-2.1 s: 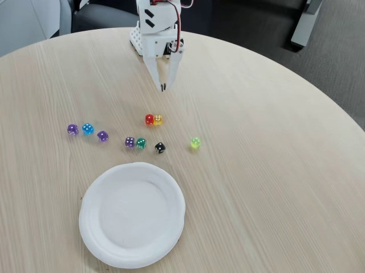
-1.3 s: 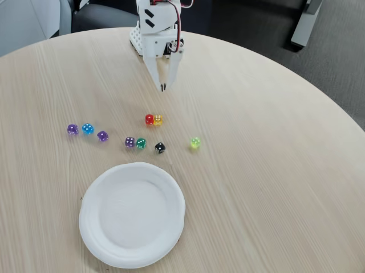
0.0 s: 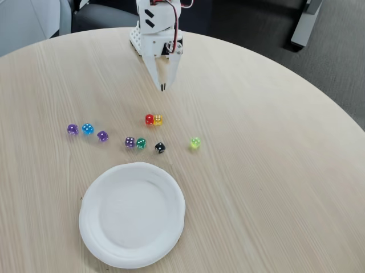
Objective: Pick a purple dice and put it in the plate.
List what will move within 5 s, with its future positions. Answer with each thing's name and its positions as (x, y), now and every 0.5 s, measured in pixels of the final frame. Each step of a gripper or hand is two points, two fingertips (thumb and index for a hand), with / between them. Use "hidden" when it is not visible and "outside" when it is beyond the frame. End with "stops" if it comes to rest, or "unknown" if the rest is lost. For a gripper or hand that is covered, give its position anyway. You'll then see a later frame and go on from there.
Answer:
purple die: (103, 136) (103, 136) (103, 136) (103, 136) (103, 136) (103, 137) (103, 137) (103, 137) (105, 135) (102, 141) (99, 146)
white robot gripper: (161, 90)/(165, 89) (163, 102)/(171, 103) (165, 113)/(178, 117) (162, 122)/(178, 129) (137, 121)/(151, 132) (112, 120)/(124, 135) (92, 119)/(103, 137) (92, 119)/(103, 137) (92, 120)/(104, 136) (86, 129)/(97, 145) (80, 138)/(90, 155)
human hand: outside outside outside (343, 272)/(316, 270) (345, 268)/(317, 261) (348, 265)/(318, 253) (352, 263)/(321, 247) (358, 269)/(329, 255) (360, 270)/(338, 266) (350, 259)/(325, 248) (341, 248)/(312, 230)

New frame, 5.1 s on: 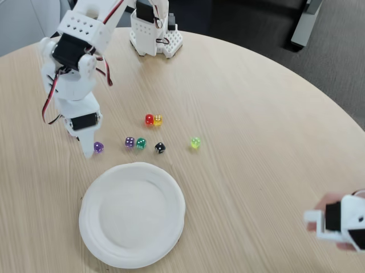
purple die: (98, 147) (98, 147) (98, 147) (98, 147) (98, 147) (99, 148) (99, 148) (100, 137) (103, 123) (105, 110) (133, 112)
white robot gripper: (79, 139)/(88, 157) (81, 138)/(91, 158) (84, 138)/(94, 160) (86, 137)/(96, 161) (92, 138)/(102, 162) (96, 139)/(104, 159) (96, 143)/(102, 156) (98, 134)/(104, 143) (100, 121)/(107, 129) (103, 108)/(110, 115) (129, 111)/(138, 117)
human hand: (339, 246)/(310, 227) (343, 255)/(312, 237) (342, 264)/(310, 249) (324, 272)/(294, 269) (322, 272)/(291, 271) (329, 272)/(298, 261) (331, 270)/(309, 250) outside outside outside outside

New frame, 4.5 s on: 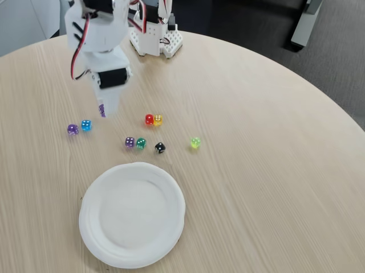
purple die: (105, 110) (133, 112) (161, 115) (172, 127) (157, 142) (130, 146) (115, 150) (104, 156) (106, 170) (140, 191) (139, 224)
white robot gripper: (103, 108)/(110, 115) (129, 111)/(138, 117) (156, 114)/(167, 119) (167, 127)/(178, 132) (153, 140)/(164, 147) (125, 144)/(137, 152) (111, 148)/(122, 155) (99, 154)/(110, 161) (100, 170)/(113, 176) (133, 173)/(145, 177) (145, 154)/(153, 159)
human hand: outside outside outside outside (326, 272)/(298, 270) (330, 268)/(304, 261) (327, 258)/(301, 246) (322, 253)/(295, 239) (308, 268)/(280, 265) (305, 272)/(276, 272) outside

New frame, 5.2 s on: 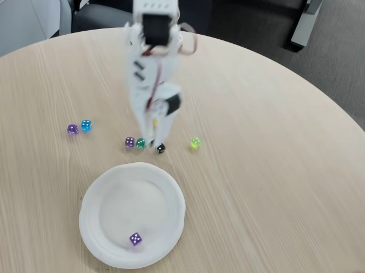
white robot gripper: (150, 144)/(156, 149) (153, 127)/(158, 129) (156, 109)/(161, 109) (158, 100)/(162, 99) (158, 96)/(164, 95) stops

